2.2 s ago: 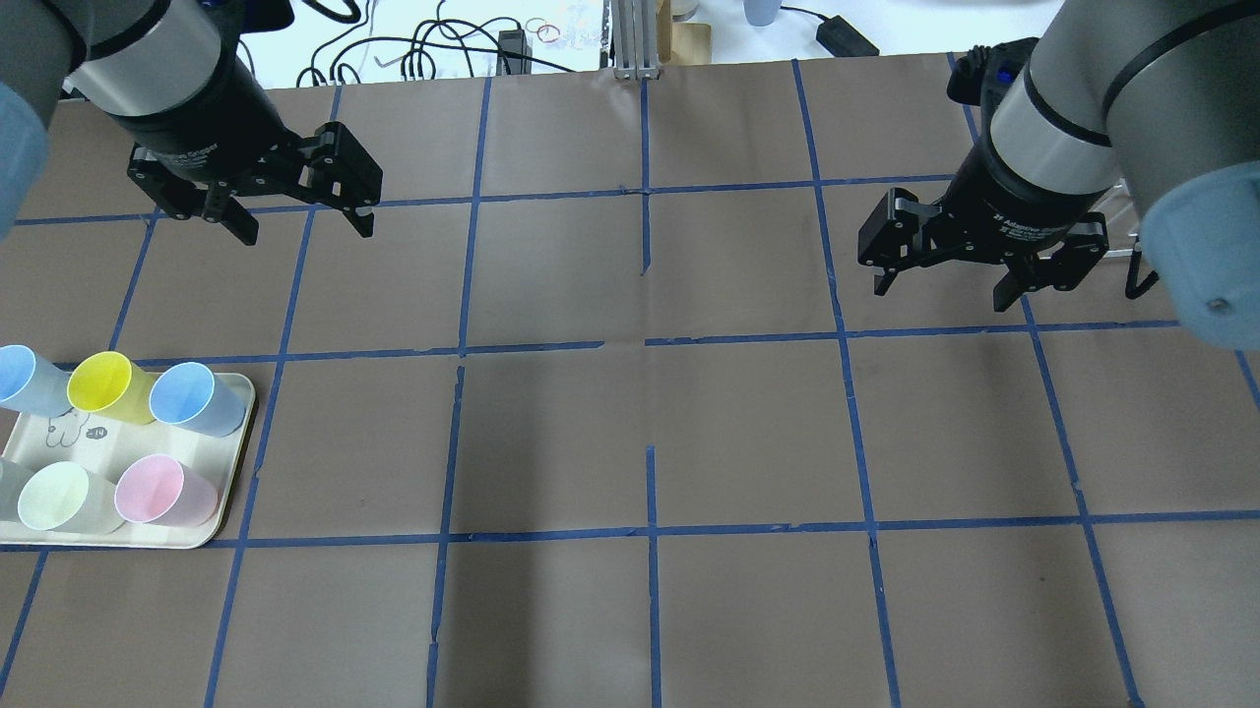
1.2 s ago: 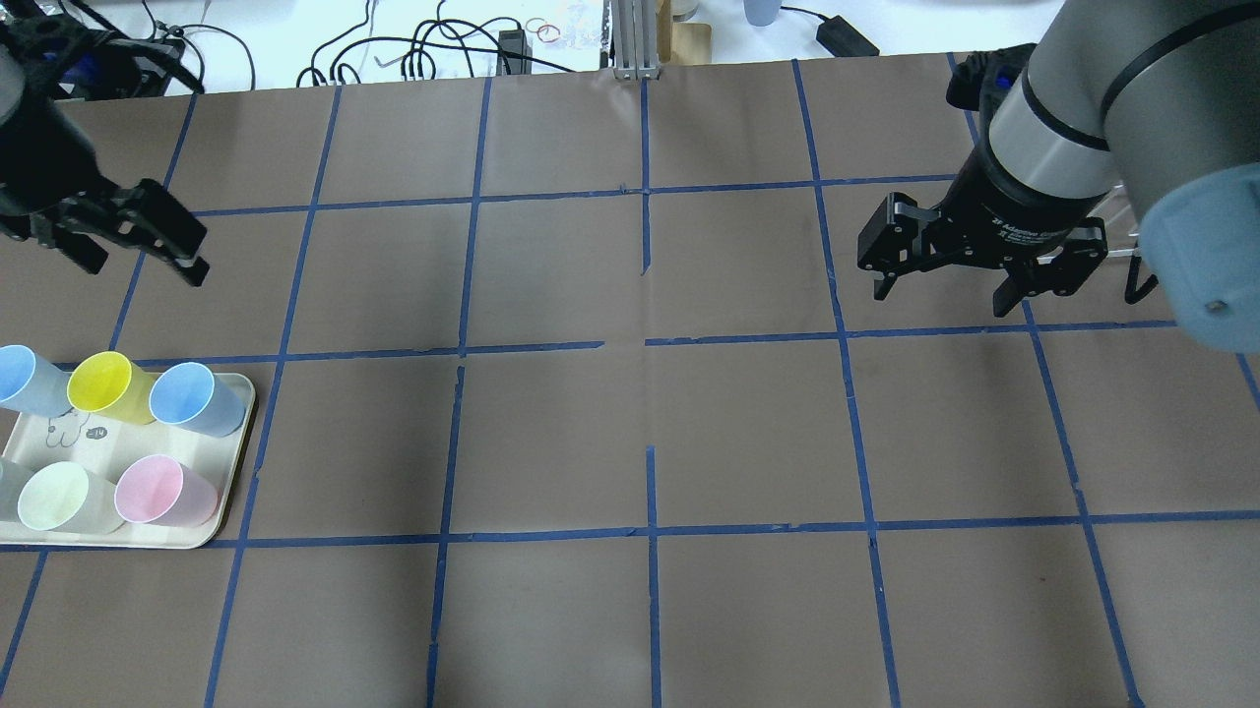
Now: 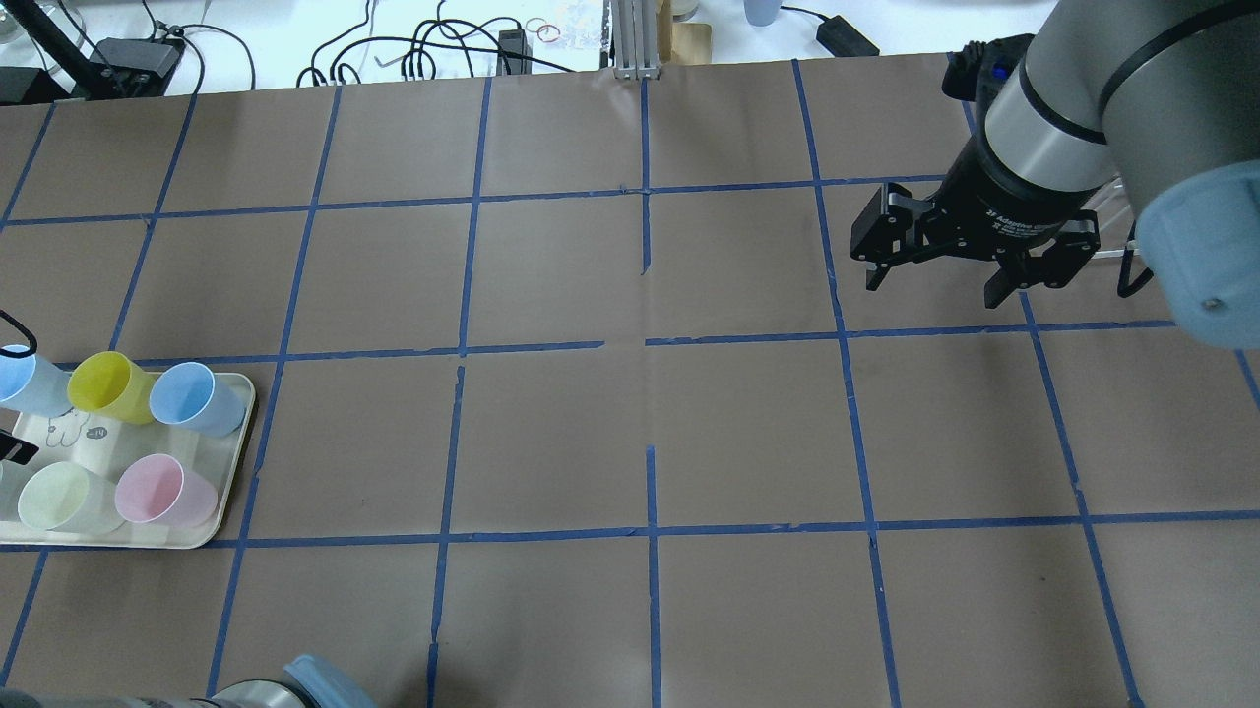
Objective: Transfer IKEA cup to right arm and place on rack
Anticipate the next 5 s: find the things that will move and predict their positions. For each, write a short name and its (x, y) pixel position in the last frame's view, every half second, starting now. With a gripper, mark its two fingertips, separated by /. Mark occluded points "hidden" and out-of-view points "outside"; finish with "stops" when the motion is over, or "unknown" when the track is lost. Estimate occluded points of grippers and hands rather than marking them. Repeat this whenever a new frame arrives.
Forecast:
white plastic cup: (71, 500) (71, 500) (71, 500) (71, 500) (70, 499) (69, 497) (67, 496) (121, 451) (198, 388) (275, 325) (410, 272)
robot's left gripper: outside/(27, 453) outside/(41, 469) (3, 439)/(49, 472) (12, 441)/(51, 479) (29, 451)/(62, 491) (48, 468)/(65, 489) (55, 480)/(56, 481) (21, 448)/(22, 449) (39, 361)/(39, 362) (221, 313)/(222, 313) (419, 285)/(418, 284)
robot's right gripper: (874, 282)/(981, 299) (780, 251)/(870, 291) (713, 201)/(780, 265) (697, 165)/(734, 247) (710, 122)/(718, 220) (717, 93)/(708, 193) stops

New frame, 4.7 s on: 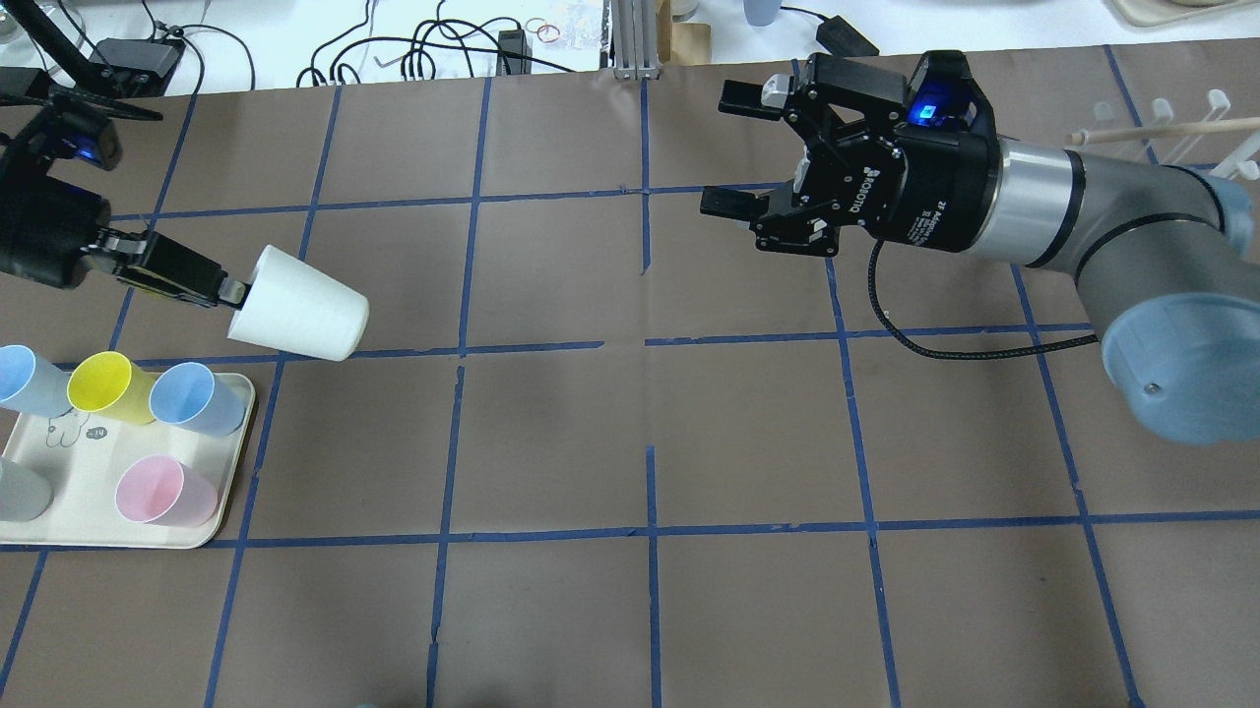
white plastic cup: (299, 305) (460, 257) (610, 212) (635, 207) (659, 201) (662, 201) (663, 201) (661, 199) (661, 197) (683, 193) (768, 185)
robot's left gripper: (277, 309)/(277, 309) (480, 268)/(480, 267) (595, 242)/(595, 240) (638, 232)/(638, 230) (640, 233)/(640, 231) (642, 234)/(642, 233) (642, 233)/(641, 232) (642, 233)/(641, 232) (641, 235)/(641, 233) (641, 244)/(639, 223) (614, 258)/(604, 183)
robot's right gripper: (718, 99)/(701, 195) (718, 101)/(701, 197) (717, 102)/(701, 198) (702, 114)/(688, 209) (698, 116)/(686, 212) (691, 136)/(687, 230) (688, 137)/(686, 236) (685, 143)/(683, 232) (678, 152)/(678, 223) (697, 137)/(694, 209) (773, 112)/(771, 183)

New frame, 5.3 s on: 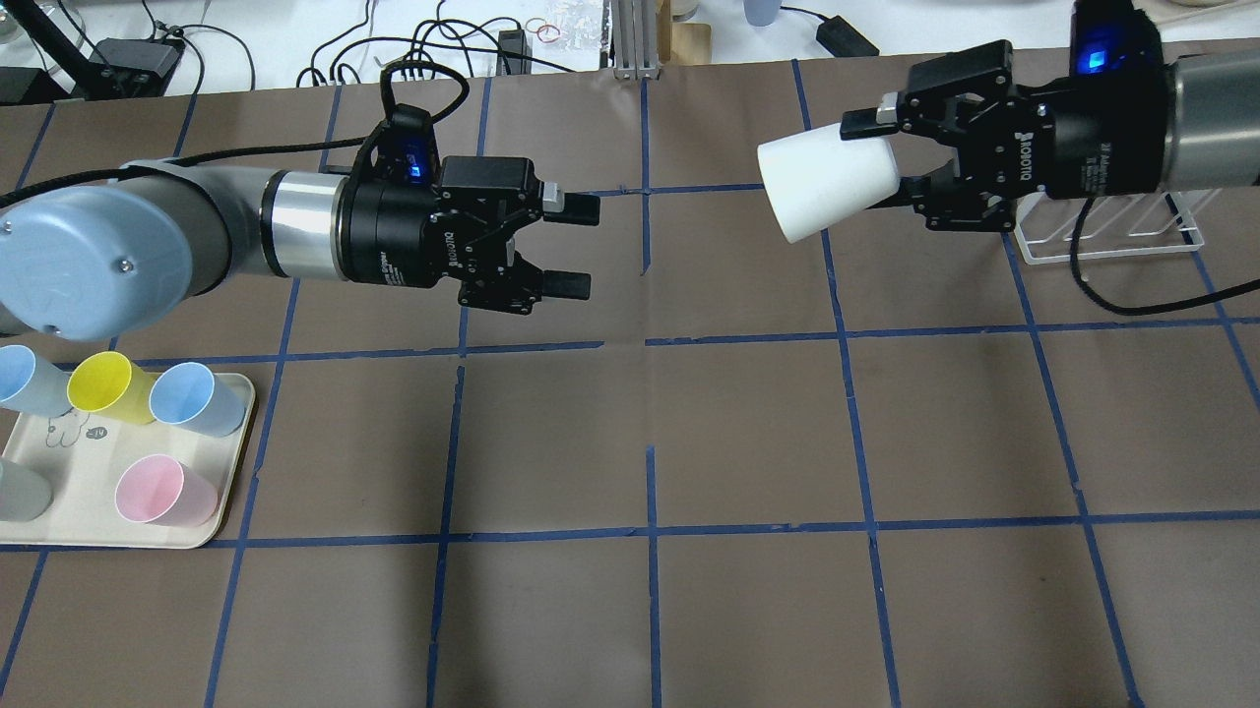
white plastic cup: (827, 179) (946, 226) (1061, 229) (1118, 212) (1129, 196) (1140, 180) (1138, 185) (1133, 195) (1134, 209) (1136, 222) (1131, 226)
robot's left gripper: (597, 285)/(605, 214) (495, 310)/(548, 279) (351, 231)/(434, 229) (279, 214)/(382, 219) (263, 227)/(370, 230) (271, 215)/(374, 212) stops
robot's right gripper: (837, 131)/(853, 193) (940, 184)/(984, 219) (1056, 211)/(1118, 207) (1116, 185)/(1177, 170) (1135, 154)/(1194, 139) (1128, 157)/(1184, 143) (1127, 163)/(1183, 150) (1118, 175)/(1172, 163) (1122, 194)/(1174, 184) (1123, 204)/(1174, 195) (1118, 210)/(1168, 202)

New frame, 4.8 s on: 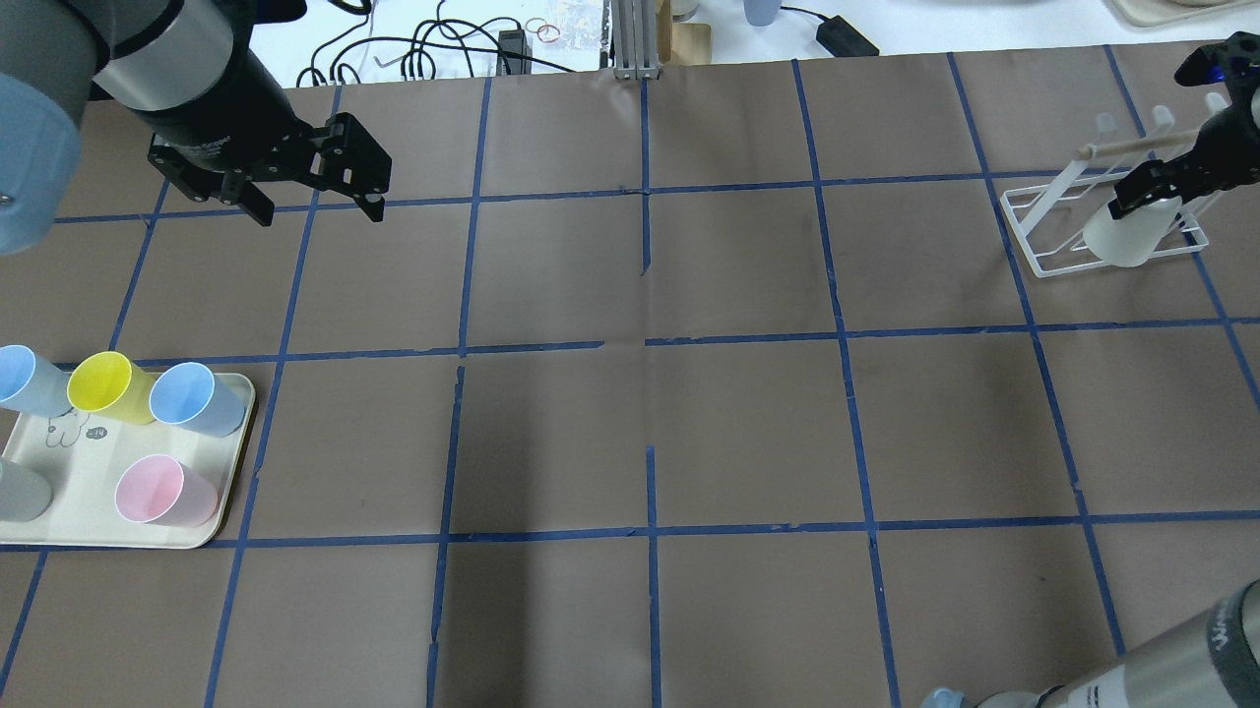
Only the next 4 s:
robot's right gripper: (1120, 209)/(1170, 200) (1117, 209)/(1169, 201) (1118, 202)/(1191, 190) (1134, 205)/(1214, 201) (1091, 222)/(1186, 229) (996, 235)/(1103, 244) (900, 271)/(1012, 278) (895, 287)/(1005, 291) (903, 284)/(1012, 289)

